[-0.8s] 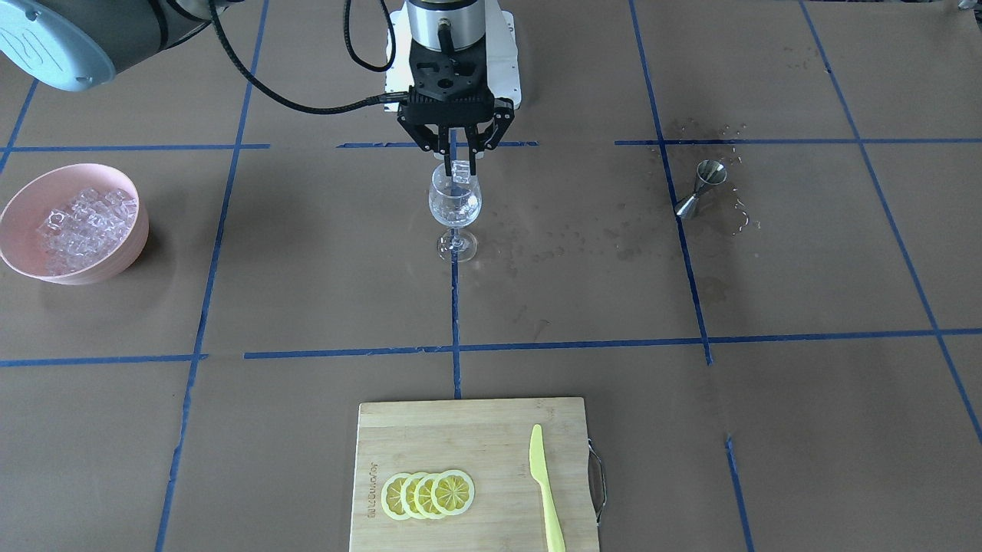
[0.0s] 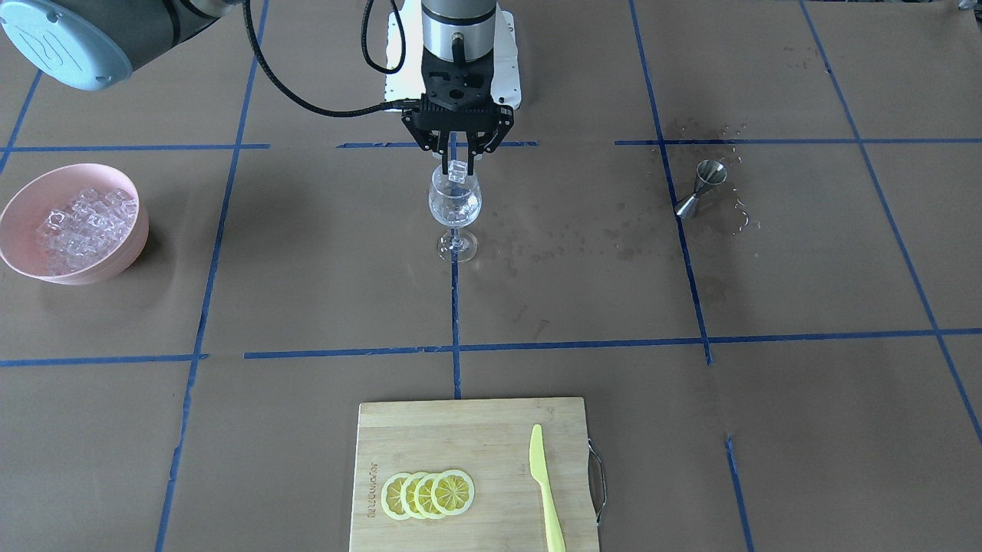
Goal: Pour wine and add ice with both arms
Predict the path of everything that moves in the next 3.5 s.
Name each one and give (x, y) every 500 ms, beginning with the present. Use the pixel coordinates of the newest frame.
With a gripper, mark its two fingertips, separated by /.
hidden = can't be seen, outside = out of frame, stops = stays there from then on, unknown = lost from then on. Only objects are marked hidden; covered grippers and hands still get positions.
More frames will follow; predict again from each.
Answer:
clear ice cube: (457, 169) (456, 196) (456, 205) stops
robot's right gripper: (471, 168)/(452, 167) (488, 162)/(434, 160) (437, 159)/(368, 161) (254, 199)/(173, 211) (14, 223)/outside outside outside outside

